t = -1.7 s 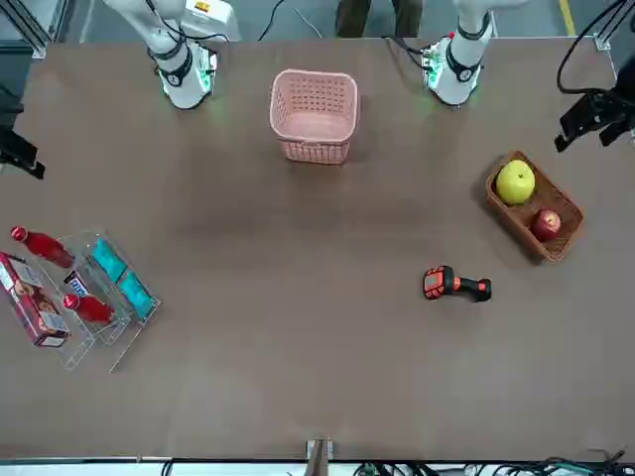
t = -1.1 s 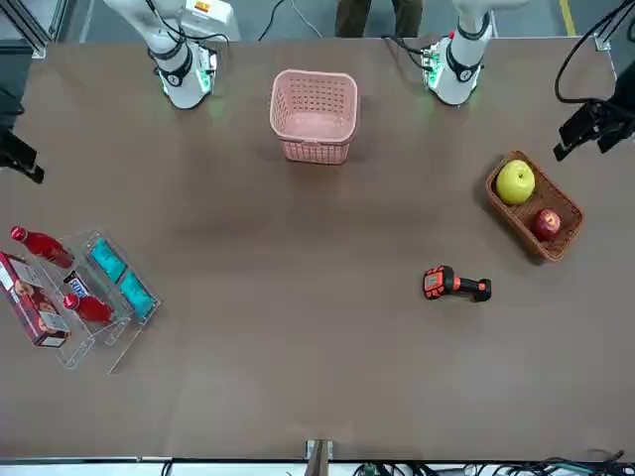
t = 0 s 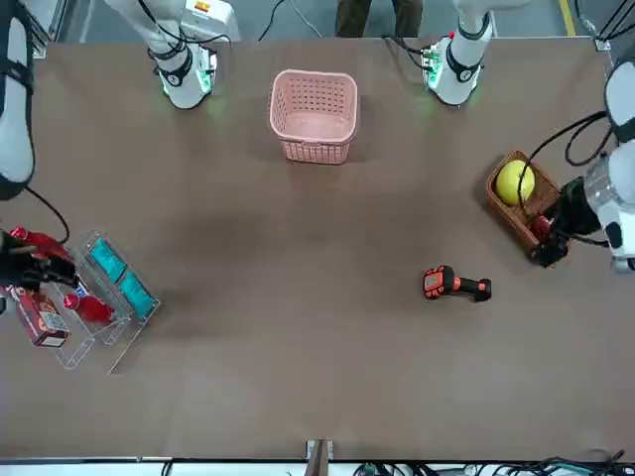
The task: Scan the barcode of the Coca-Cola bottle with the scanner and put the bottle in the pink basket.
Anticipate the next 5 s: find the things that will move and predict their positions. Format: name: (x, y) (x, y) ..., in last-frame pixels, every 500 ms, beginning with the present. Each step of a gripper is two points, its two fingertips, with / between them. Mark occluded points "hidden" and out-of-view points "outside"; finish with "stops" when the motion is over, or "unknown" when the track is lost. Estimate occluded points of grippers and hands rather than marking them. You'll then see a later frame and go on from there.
red Coca-Cola bottle: (91, 308) (91, 308) (91, 308) (91, 308) (91, 308) (91, 308) (92, 307) (92, 304) (89, 293) (125, 268) (161, 254)
orange and black barcode scanner: (454, 284) (454, 284) (454, 284) (454, 284) (454, 284) (454, 284) (454, 284) (454, 284) (453, 285) (450, 288) (438, 296)
left gripper: (73, 285)/(76, 273) (78, 295)/(81, 282) (83, 304)/(85, 292) (85, 306)/(86, 294) (84, 306)/(85, 294) (83, 306)/(84, 294) (83, 305)/(84, 294) (81, 301)/(83, 294) (77, 289)/(79, 280) (113, 264)/(116, 255) (148, 251)/(151, 242)
right gripper: (532, 255)/(542, 267) (507, 266)/(514, 283) (481, 276)/(486, 298) (470, 278)/(473, 300) (466, 278)/(469, 299) (465, 278)/(468, 299) (463, 278)/(465, 299) (461, 279)/(462, 298) (459, 281)/(459, 294) (456, 283)/(455, 296) (446, 290)/(444, 302)

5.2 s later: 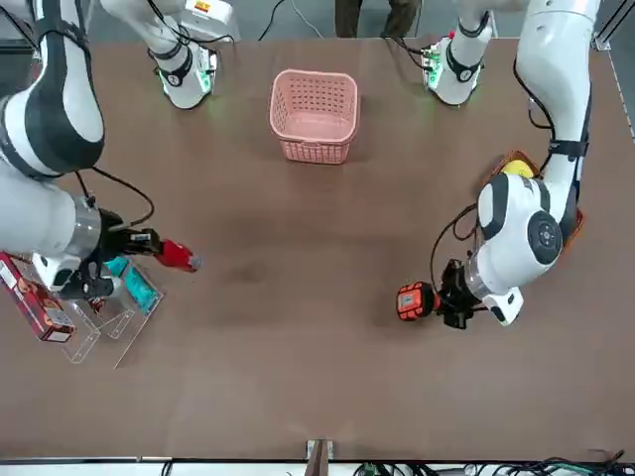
red Coca-Cola bottle: (176, 255) (241, 264) (280, 271) (296, 269) (304, 266) (304, 267) (301, 270) (294, 253) (284, 223) (290, 179) (307, 125)
orange and black barcode scanner: (428, 301) (395, 298) (372, 289) (359, 285) (355, 284) (355, 284) (355, 285) (355, 285) (355, 285) (374, 289) (406, 294)
left gripper: (161, 253)/(164, 244) (224, 260)/(228, 251) (264, 265)/(269, 257) (280, 262)/(285, 255) (288, 260)/(293, 252) (287, 260)/(292, 252) (285, 263)/(290, 255) (278, 247)/(283, 239) (269, 218)/(274, 209) (278, 171)/(284, 165) (299, 113)/(308, 110)
right gripper: (438, 295)/(437, 307) (406, 293)/(405, 305) (383, 285)/(382, 298) (372, 280)/(370, 294) (368, 279)/(367, 293) (368, 280)/(367, 294) (368, 280)/(367, 294) (368, 280)/(367, 294) (368, 281)/(366, 295) (386, 284)/(384, 298) (416, 288)/(414, 301)

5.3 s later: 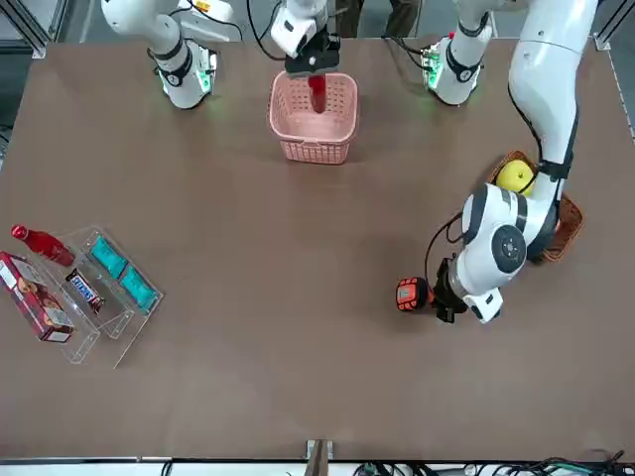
red Coca-Cola bottle: (317, 92) (319, 118) (319, 124) stops
orange and black barcode scanner: (425, 297) (430, 291) (438, 292) stops
left gripper: (312, 77)/(322, 77) (314, 103)/(325, 103) (315, 109)/(325, 109) (307, 113)/(331, 111) (290, 130)/(312, 127) (238, 151)/(255, 146) (169, 169)/(179, 162) (99, 188)/(104, 177) (77, 190)/(81, 179) (67, 187)/(70, 177) (62, 181)/(65, 171)
right gripper: (434, 291)/(432, 303) (438, 285)/(435, 297) (444, 286)/(442, 297) (446, 286)/(443, 298) (448, 285)/(444, 301) (474, 294)/(472, 312) (517, 312)/(519, 327) (559, 330)/(566, 341) (568, 279)/(574, 289) (569, 210)/(573, 221) (547, 214)/(551, 226)

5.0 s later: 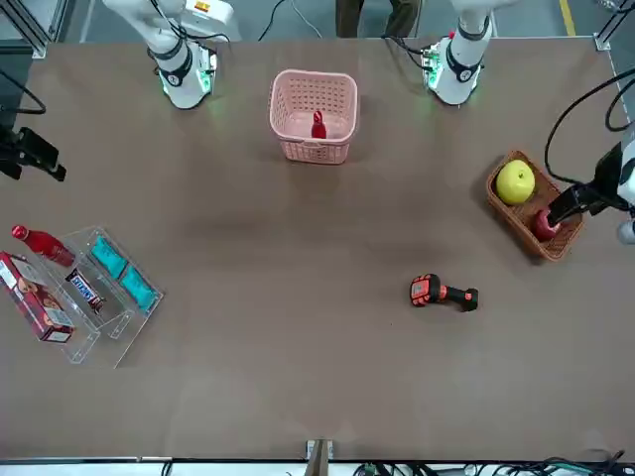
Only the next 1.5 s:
right gripper: (547, 214)/(551, 226) (531, 213)/(535, 226) (527, 213)/(531, 226) (537, 210)/(541, 223)

